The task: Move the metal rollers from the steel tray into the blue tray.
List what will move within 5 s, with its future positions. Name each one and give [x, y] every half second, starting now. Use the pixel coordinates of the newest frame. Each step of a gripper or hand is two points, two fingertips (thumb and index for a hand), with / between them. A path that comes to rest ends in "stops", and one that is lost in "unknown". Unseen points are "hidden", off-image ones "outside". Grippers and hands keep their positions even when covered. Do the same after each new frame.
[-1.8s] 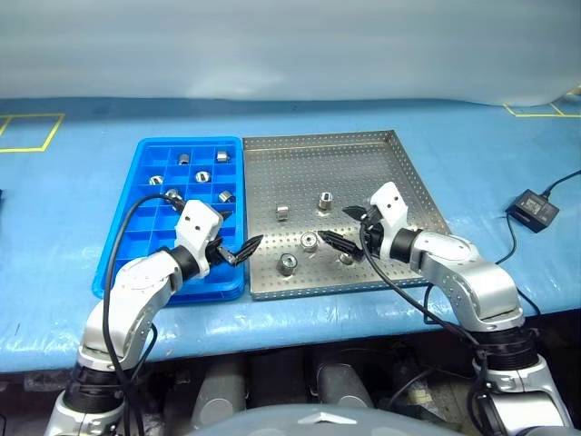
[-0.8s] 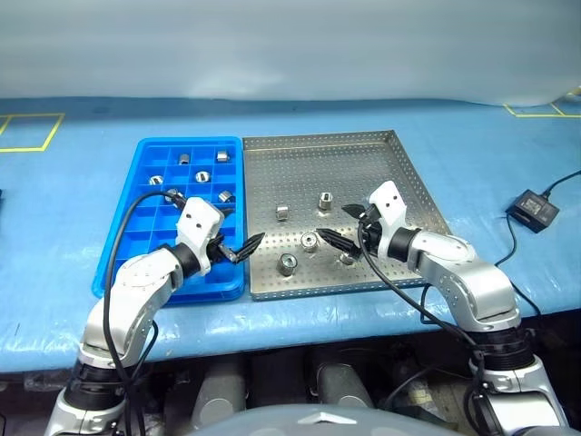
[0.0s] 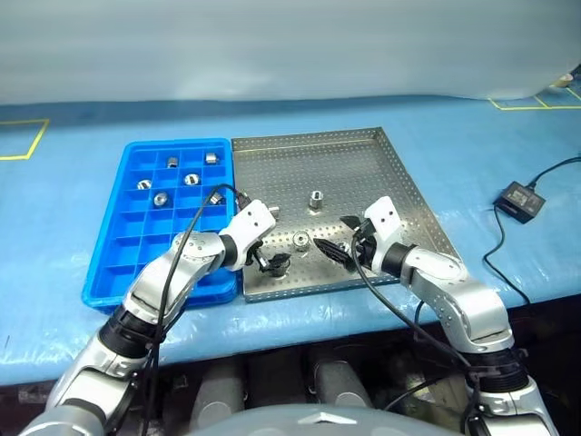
metal roller: [281, 263] [274, 263] [271, 257] [269, 242] [268, 221] [214, 220] [182, 219] hidden hidden [132, 245] [125, 249]
metal roller: [273, 213] hidden hidden hidden [268, 213] [278, 213] [287, 213] [290, 213] [289, 213] [283, 213] [274, 213]
metal roller: [301, 240] [294, 239] [294, 239] [295, 239] [295, 239] [305, 240] [312, 241] [315, 241] [314, 241] [309, 240] [302, 240]
metal roller: [316, 199] [308, 198] [308, 198] [309, 198] [310, 198] [320, 200] [329, 201] [333, 202] [332, 201] [326, 200] [317, 199]
left gripper: [270, 238]/[291, 255] [271, 252]/[287, 271] [270, 247]/[282, 256] [270, 231]/[282, 243] [273, 212]/[285, 225] [211, 213]/[225, 217] [156, 209]/[173, 207] [124, 195]/[151, 192] [124, 181]/[164, 177] [210, 175]/[243, 181] [265, 189]/[288, 203]
right gripper: [313, 239]/[340, 218] [311, 239]/[340, 218] [309, 235]/[337, 213] [306, 239]/[332, 215] [302, 243]/[326, 219] [286, 245]/[308, 218] [275, 248]/[296, 218] [273, 248]/[294, 219] [276, 247]/[298, 218] [285, 244]/[309, 218] [292, 242]/[319, 218]

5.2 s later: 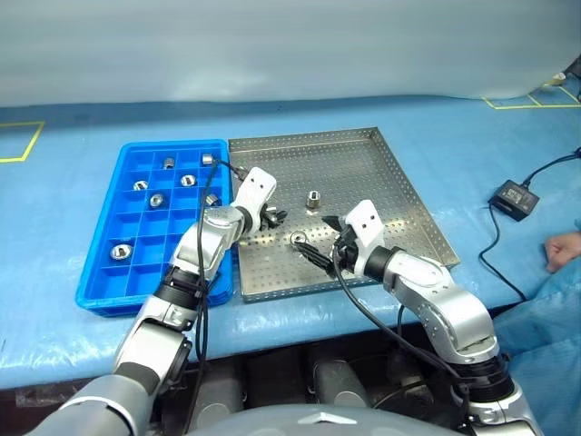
metal roller: [121, 252] [118, 254] hidden hidden hidden [131, 246] [119, 253] [107, 248] hidden hidden [274, 214]
metal roller: [271, 213] [271, 211] [239, 185] [149, 184] hidden [141, 222] hidden hidden [126, 226] [128, 225] [137, 220]
metal roller: [299, 240] [298, 239] [296, 239] [306, 240] [310, 240] [309, 240] [300, 240] [297, 239] [293, 234] [272, 227] [214, 227]
metal roller: [313, 199] [313, 199] [311, 199] [321, 200] [326, 201] [324, 201] [313, 199] [311, 199] [311, 199] [313, 199] [320, 200]
left gripper: [267, 199]/[287, 213] [269, 203]/[283, 213] [236, 182]/[252, 187] [137, 190]/[161, 191] [123, 205]/[161, 204] [244, 183]/[274, 197] [278, 221]/[300, 238] [289, 229]/[307, 246] [288, 226]/[304, 240] [267, 220]/[284, 231] [199, 226]/[221, 234]
right gripper: [293, 242]/[321, 218] [292, 244]/[319, 219] [280, 247]/[304, 222] [278, 243]/[303, 217] [281, 237]/[306, 212] [300, 240]/[325, 215] [318, 248]/[344, 226] [306, 256]/[333, 229] [305, 256]/[331, 229] [297, 257]/[321, 229] [270, 269]/[287, 233]
hand on the left: [548, 269]/[550, 258] [547, 268]/[548, 257] [541, 265]/[543, 254] [493, 236]/[495, 227] [345, 139]/[344, 133] [212, 93]/[209, 87] [120, 243]/[110, 245] [161, 231]/[153, 228] [319, 207]/[313, 202] [531, 253]/[534, 243] [555, 279]/[559, 266]

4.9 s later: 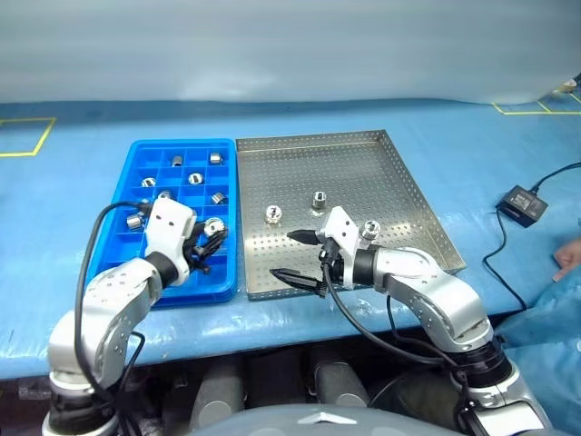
metal roller: [273, 214] [279, 214] [285, 214] [282, 214] [274, 214] [272, 214] [277, 218] [274, 204] [184, 212] [171, 233] [168, 242]
metal roller: [135, 221] [142, 217] [149, 214] [146, 216] [135, 222] [133, 223] [134, 223] [131, 224] hidden hidden [146, 218]
metal roller: [214, 227] hidden hidden hidden [122, 277] [122, 277] [122, 277] [119, 280] hidden hidden [133, 271]
metal roller: [319, 200] [325, 201] [332, 201] [329, 201] [320, 200] [317, 200] [318, 200] [316, 199] [325, 200] [330, 201] [330, 200]
metal roller: hidden hidden hidden hidden hidden hidden hidden [339, 254] hidden hidden [354, 253]
metal roller: [370, 230] [377, 232] [384, 235] [382, 234] [372, 231] [370, 229] [372, 229] hidden [380, 232] [384, 233] hidden
left gripper: [207, 223]/[227, 232] [169, 238]/[197, 243] [130, 254]/[167, 255] [178, 228]/[213, 232] [251, 206]/[276, 218] [269, 207]/[287, 221] [275, 212]/[290, 223] [270, 196]/[288, 207] [178, 208]/[195, 211] [159, 224]/[188, 223] [229, 207]/[259, 222]
right gripper: [270, 271]/[287, 234] [272, 264]/[290, 230] [274, 257]/[293, 225] [278, 256]/[298, 225] [283, 256]/[306, 227] [282, 248]/[307, 218] [283, 242]/[309, 214] [294, 244]/[320, 219] [297, 246]/[322, 222] [297, 245]/[321, 220] [304, 221]/[327, 201]
hand on the left: [555, 278]/[557, 265] [558, 282]/[566, 269] [562, 287]/[574, 274] [557, 283]/[570, 270] [547, 272]/[558, 259] [543, 268]/[554, 256] [544, 269]/[555, 257] [543, 267]/[553, 254] [553, 276]/[564, 263] [560, 283]/[572, 270] [560, 281]/[571, 268]
hand on the right: outside outside outside outside outside [508, 434]/[499, 397] [494, 434]/[475, 414] [512, 434]/[500, 422] [517, 434]/[507, 414] [523, 434]/[514, 420] [531, 434]/[523, 419]

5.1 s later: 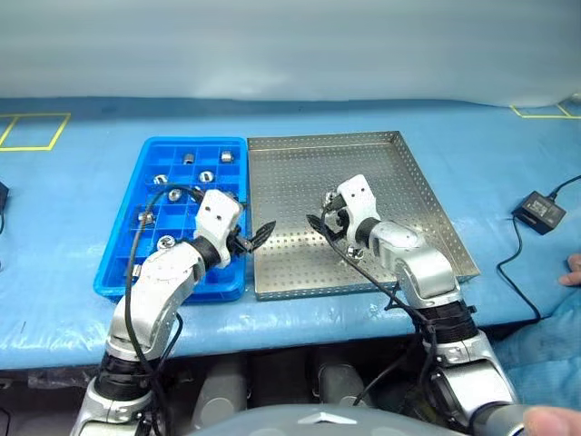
metal roller: [166, 243] [164, 244] [162, 244] [163, 243] [171, 240] [180, 236] [178, 237] [173, 239] [167, 242] stops
metal roller: [146, 218] [144, 219] [142, 219] [143, 219] [152, 214] [161, 210] [160, 211] [154, 214] [148, 217] stops
metal roller: [330, 200] [328, 197] [327, 194] [316, 187] [270, 192] [224, 196] [212, 203] [206, 210] [201, 218] stops
metal roller: [354, 253] [352, 253] [351, 254] [351, 254] [359, 255] [366, 256] [366, 255] [362, 253] [358, 251] [356, 252] [328, 243]
left gripper: [246, 203]/[276, 221] [239, 203]/[270, 220] [232, 203]/[264, 220] [221, 202]/[252, 218] [202, 216]/[237, 229] [184, 231]/[221, 239] [201, 230]/[235, 240] [235, 225]/[265, 240] [268, 221]/[295, 239] [274, 220]/[300, 239] [246, 221]/[274, 236]
right gripper: [306, 215]/[329, 196] [308, 208]/[328, 190] [310, 200]/[327, 184] [303, 191]/[319, 176] [258, 199]/[275, 182] [212, 206]/[232, 189] [231, 215]/[251, 197] [274, 226]/[296, 208] [318, 238]/[341, 219] [337, 251]/[353, 234] [314, 247]/[328, 231]
hand on the right: [532, 434]/[525, 419] [528, 434]/[520, 419] [524, 434]/[515, 419] [517, 434]/[508, 417] [536, 434]/[527, 424] [555, 434]/[546, 430] [550, 434]/[543, 430] [530, 434]/[521, 425] [509, 434]/[499, 421] [501, 434]/[490, 421] [512, 434]/[502, 424]

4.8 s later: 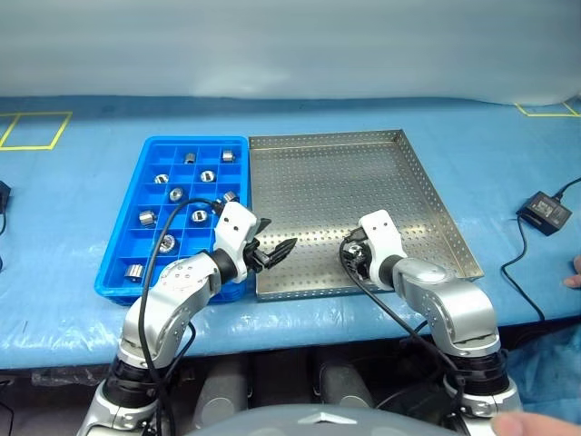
metal roller: [166, 243] hidden [177, 237] [179, 236] [174, 238] [170, 241] [173, 242] [176, 243] [181, 240] [190, 235] [191, 234]
metal roller: [147, 217] hidden [160, 212] [162, 210] [157, 212] [153, 215] [155, 216] [157, 217] [162, 214] [172, 208] [174, 206]
metal roller: [200, 216] [202, 217] hidden [212, 214] [207, 215] [223, 219] [276, 225] [319, 229] hidden hidden hidden
metal roller: [354, 251] [288, 231] [223, 240] [200, 258] hidden hidden hidden hidden [205, 272] [212, 267] [214, 265]
metal roller: hidden [387, 233] [391, 237] [396, 241] hidden hidden hidden [361, 222] [268, 207] [222, 204] [200, 217]
left gripper: [271, 220]/[298, 238] [207, 222]/[239, 234] [157, 227]/[194, 234] [158, 222]/[195, 228] [227, 214]/[259, 227] [278, 213]/[305, 230] [277, 216]/[303, 234] [260, 217]/[286, 235] [207, 222]/[237, 235] [191, 228]/[223, 238] [207, 226]/[240, 237]
right gripper: [342, 253]/[355, 237] [272, 238]/[287, 221] [204, 250]/[222, 231] [191, 251]/[212, 229] [278, 220]/[299, 200] [351, 213]/[370, 198] [358, 221]/[375, 208] [346, 224]/[362, 211] [253, 214]/[272, 197] [205, 207]/[223, 190] [223, 207]/[246, 186]
hand on the left: [565, 282]/[576, 269] [565, 284]/[577, 270] [571, 293]/[579, 283] outside [457, 138]/[447, 125] [310, 136]/[305, 129] [312, 173]/[306, 169] [372, 199]/[365, 196] [542, 255]/[538, 242] outside outside
hand on the right: [502, 434]/[492, 423] [527, 434]/[518, 425] [548, 434]/[540, 414] [505, 434]/[497, 393] [458, 430]/[482, 384] [452, 424]/[502, 390] [459, 429]/[504, 402] [463, 433]/[504, 410] [475, 434]/[498, 408] [478, 434]/[487, 410] [461, 434]/[475, 409]

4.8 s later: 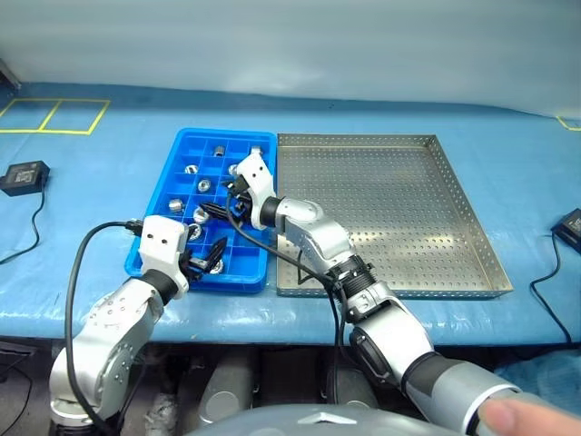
metal roller: [192, 233] [189, 236] [186, 239] [184, 240] [183, 240] hidden hidden hidden [457, 253] hidden hidden
metal roller: hidden hidden [154, 260] [152, 261] [155, 259] [170, 253] hidden hidden hidden hidden [144, 250]
metal roller: hidden hidden [333, 231] [330, 231] [320, 222] [301, 214] [263, 192] [245, 196] [226, 201] [218, 204] [214, 207]
metal roller: [214, 265] hidden hidden hidden hidden [222, 260] [218, 257] [212, 256] [206, 255] hidden hidden
metal roller: [202, 214] [197, 220] [193, 225] [190, 225] [192, 222] [269, 200] hidden hidden [464, 250] hidden hidden
left gripper: [193, 228]/[227, 237] [229, 223]/[259, 237] [257, 221]/[284, 237] [255, 225]/[282, 241] [237, 232]/[266, 245] [221, 234]/[251, 246] [193, 228]/[225, 237] [189, 229]/[222, 237] [185, 230]/[219, 238] [193, 229]/[226, 236] [214, 237]/[244, 248]
right gripper: [199, 204]/[221, 183] [260, 210]/[282, 192] [310, 220]/[331, 204] [315, 235]/[330, 219] [307, 225]/[320, 209] [289, 217]/[304, 203] [251, 202]/[268, 185] [233, 195]/[252, 177] [214, 188]/[236, 169] [230, 159]/[260, 141] [262, 138]/[296, 123]
hand on the left: outside outside [575, 300]/[579, 288] [525, 262]/[531, 251] [316, 149]/[310, 140] [274, 213]/[252, 204] [565, 234]/[556, 223] [513, 246]/[506, 233] [462, 258]/[456, 243] [418, 238]/[410, 226] [411, 226]/[398, 214]
hand on the right: [470, 434]/[480, 411] [446, 434]/[467, 405] [425, 434]/[455, 400] [424, 434]/[455, 399] [448, 434]/[476, 406] [464, 434]/[488, 410] [490, 434]/[510, 409] outside outside outside outside

